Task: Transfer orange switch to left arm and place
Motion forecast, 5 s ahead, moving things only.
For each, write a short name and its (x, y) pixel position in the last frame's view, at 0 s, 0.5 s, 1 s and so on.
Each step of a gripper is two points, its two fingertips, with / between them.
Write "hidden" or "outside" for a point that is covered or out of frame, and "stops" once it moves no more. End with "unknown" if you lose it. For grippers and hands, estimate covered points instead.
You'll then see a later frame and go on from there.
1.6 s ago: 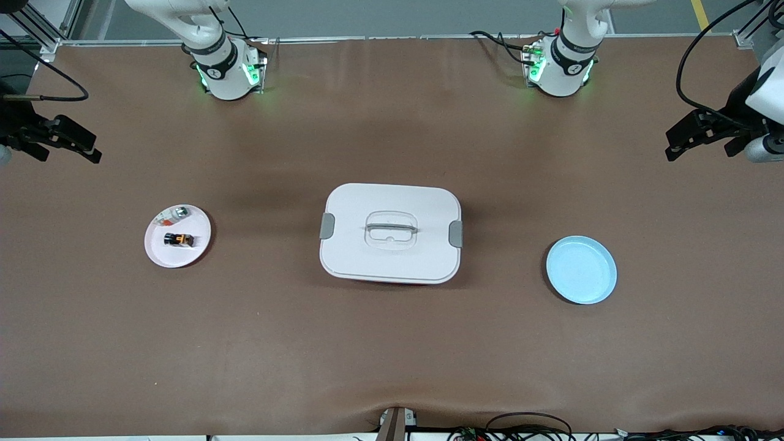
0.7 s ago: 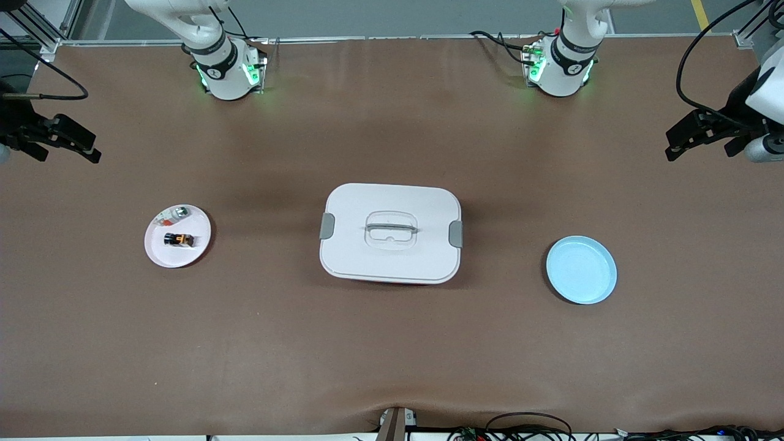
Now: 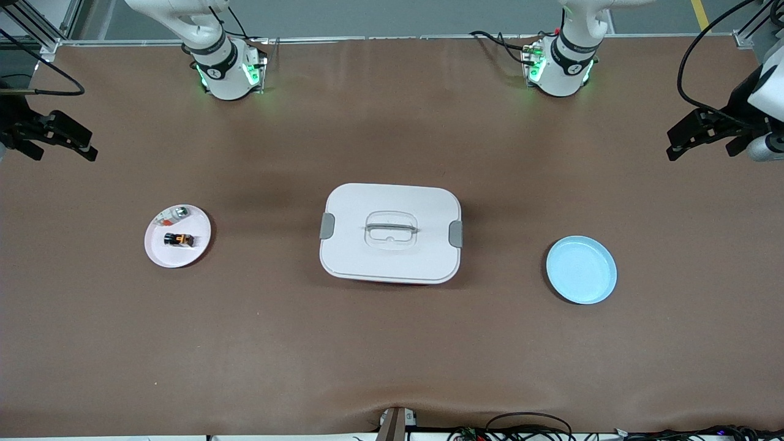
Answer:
robot's right gripper: (44, 156)/(94, 157) (42, 157)/(93, 156) (56, 179)/(105, 181) (87, 207)/(130, 211) (112, 210)/(149, 218) (127, 220)/(163, 227) (137, 220)/(171, 227) (148, 224)/(181, 230) (154, 233)/(186, 238) (161, 237)/(193, 241) (164, 236)/(195, 240)

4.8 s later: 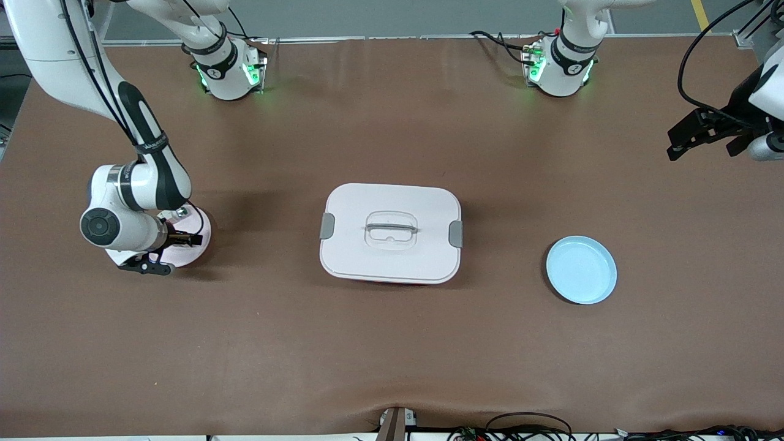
orange and black switch: (179, 240) (179, 240) (179, 240) (179, 240) (180, 239) (178, 233) (177, 220) (187, 201) (223, 180) (287, 157) (349, 141)
robot's left gripper: (672, 156)/(727, 152) (672, 156)/(727, 152) (672, 156)/(727, 152) (672, 156)/(727, 152) (672, 156)/(727, 152) (672, 156)/(727, 152) (672, 156)/(727, 152) (672, 156)/(727, 152) (651, 152)/(701, 152) (628, 149)/(677, 152) (560, 137)/(607, 150)
robot's right gripper: (162, 235)/(194, 240) (165, 235)/(196, 239) (164, 235)/(196, 239) (164, 235)/(194, 239) (168, 236)/(191, 239) (161, 230)/(185, 233) (154, 215)/(181, 217) (161, 190)/(190, 194) (202, 163)/(230, 173) (271, 130)/(295, 148) (340, 116)/(359, 140)

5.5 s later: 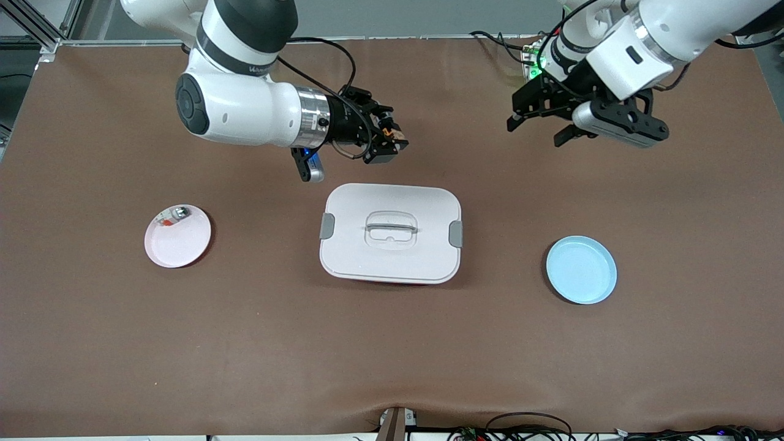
orange and black switch: (396, 137) (434, 137) (444, 142) (447, 141) (448, 140) (448, 139) (449, 139) (449, 140) (449, 141) (452, 147) (480, 168)
robot's left gripper: (510, 127)/(554, 141) (494, 99)/(533, 114) (491, 104)/(530, 119) (468, 116)/(506, 131) (456, 123)/(482, 133) (441, 124)/(464, 134) (428, 130)/(451, 140) (431, 135)/(447, 141) (432, 136)/(447, 143) (435, 140)/(450, 148) (463, 159)/(480, 166)
robot's right gripper: (392, 113)/(405, 143) (435, 115)/(444, 146) (445, 119)/(453, 151) (447, 118)/(455, 149) (448, 117)/(456, 148) (449, 116)/(457, 147) (449, 116)/(457, 147) (449, 117)/(457, 149) (450, 119)/(457, 150) (446, 114)/(456, 155) (437, 121)/(446, 163)

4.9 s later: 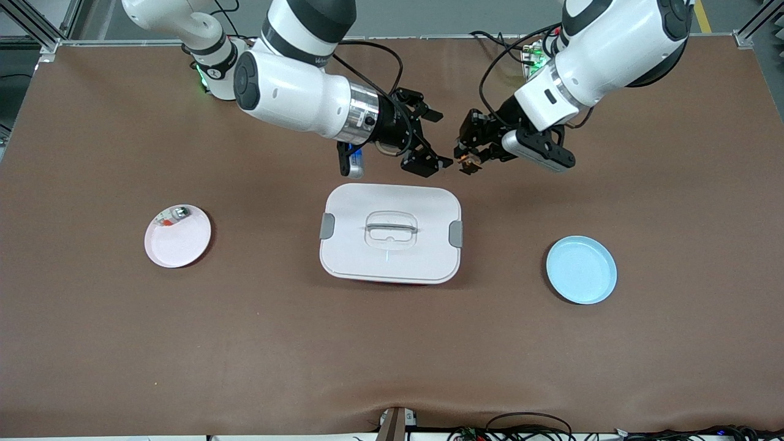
orange and black switch: (470, 164) (523, 184) (564, 201) (593, 212) (604, 219) (609, 231) (604, 246) (596, 255) (586, 262) (580, 265) (578, 266)
robot's left gripper: (456, 155)/(473, 162) (509, 177)/(526, 184) (553, 194)/(570, 203) (584, 203)/(599, 215) (602, 208)/(615, 222) (609, 221)/(619, 236) (604, 239)/(610, 255) (594, 247)/(599, 262) (585, 255)/(587, 270) (578, 261)/(579, 274) (583, 255)/(588, 286)
robot's right gripper: (441, 120)/(450, 162) (402, 119)/(417, 158) (328, 129)/(354, 160) (260, 147)/(295, 166) (195, 163)/(234, 171) (142, 171)/(183, 171) (102, 165)/(147, 164) (85, 158)/(131, 158) (71, 158)/(118, 158) (72, 158)/(120, 158) (59, 157)/(108, 157)

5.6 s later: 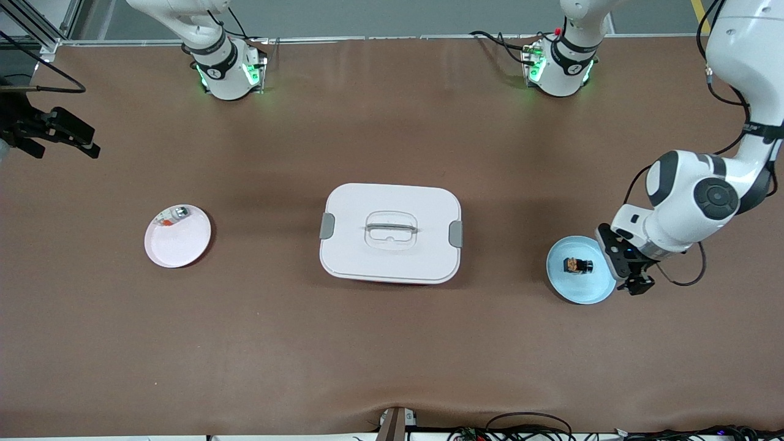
robot's left gripper: (607, 254)/(622, 287) (634, 243)/(663, 276) (647, 237)/(692, 260) (660, 216)/(715, 227) (650, 202)/(704, 205) (660, 191)/(718, 190) (659, 165)/(714, 164) (656, 144)/(710, 143) (661, 138)/(716, 137) stops

